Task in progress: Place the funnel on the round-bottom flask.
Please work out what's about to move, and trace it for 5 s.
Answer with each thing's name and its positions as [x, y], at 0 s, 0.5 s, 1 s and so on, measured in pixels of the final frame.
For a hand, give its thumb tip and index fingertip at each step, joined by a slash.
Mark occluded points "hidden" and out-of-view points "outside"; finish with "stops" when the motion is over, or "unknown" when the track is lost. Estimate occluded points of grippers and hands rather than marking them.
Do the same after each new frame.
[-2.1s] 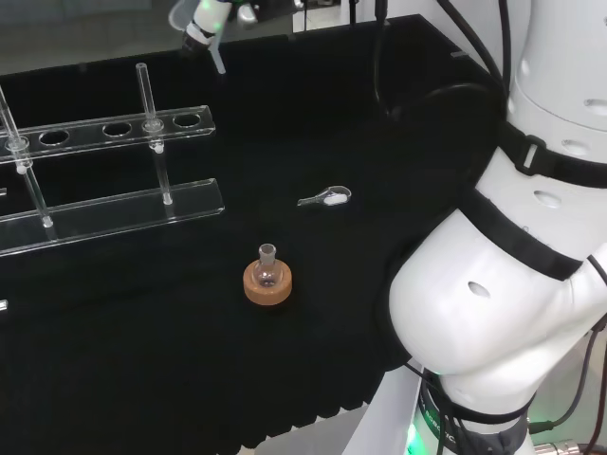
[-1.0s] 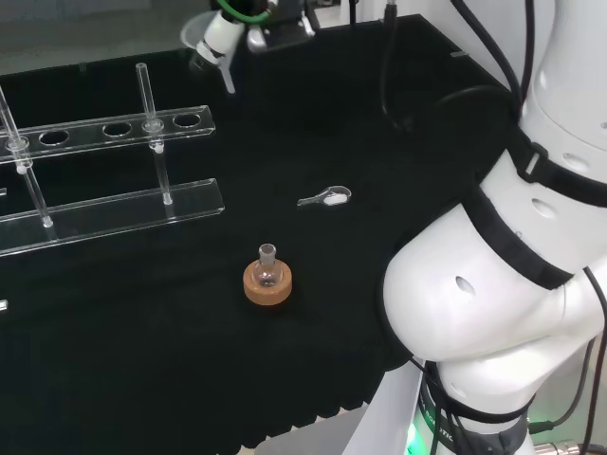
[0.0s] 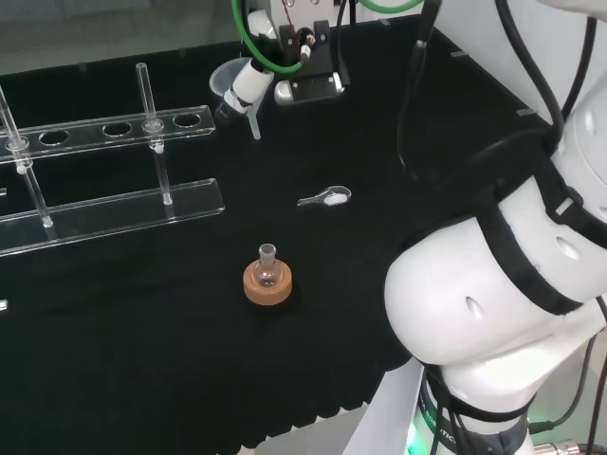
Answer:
translucent plastic funnel: [239, 92] [240, 108] [242, 125] [245, 143] [249, 163] [250, 179] [252, 190] [256, 186] [260, 187] [262, 192] [260, 192]
five-fingered robot hand: [224, 115]/[263, 95] [222, 130]/[261, 111] [221, 145]/[259, 127] [222, 162]/[260, 146] [226, 182]/[264, 168] [227, 198]/[268, 186] [229, 209]/[273, 198] [233, 206]/[276, 194] [236, 208]/[279, 194] stops

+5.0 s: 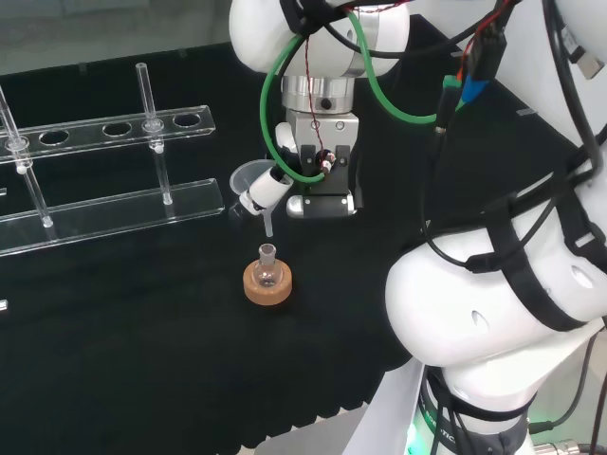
translucent plastic funnel: [260, 192] [258, 200] [257, 205] [260, 206] [265, 217] [262, 229] [260, 235] stops
five-fingered robot hand: [236, 211]/[278, 198] [233, 219]/[275, 206] [232, 223]/[274, 210] [235, 223]/[277, 211] [237, 230]/[280, 221] [234, 244]/[276, 234] [232, 251]/[274, 240] [232, 253]/[274, 243] [233, 255]/[274, 245] [233, 249]/[275, 242] [234, 247]/[276, 243]

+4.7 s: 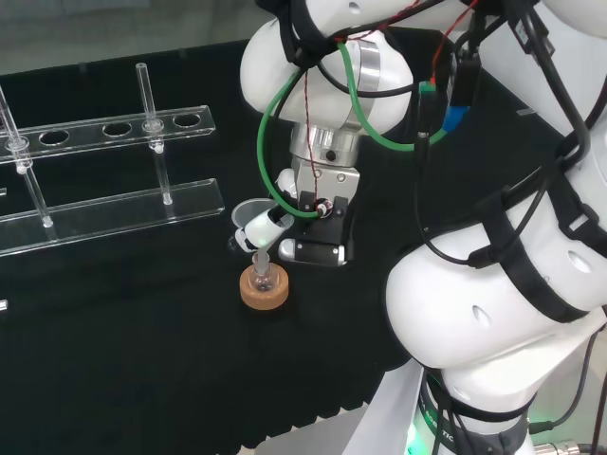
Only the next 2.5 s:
five-fingered robot hand: [233, 245]/[276, 240] [234, 249]/[276, 245] [231, 248]/[276, 249] [223, 246]/[275, 249] [211, 238]/[274, 245] [194, 205]/[272, 219]

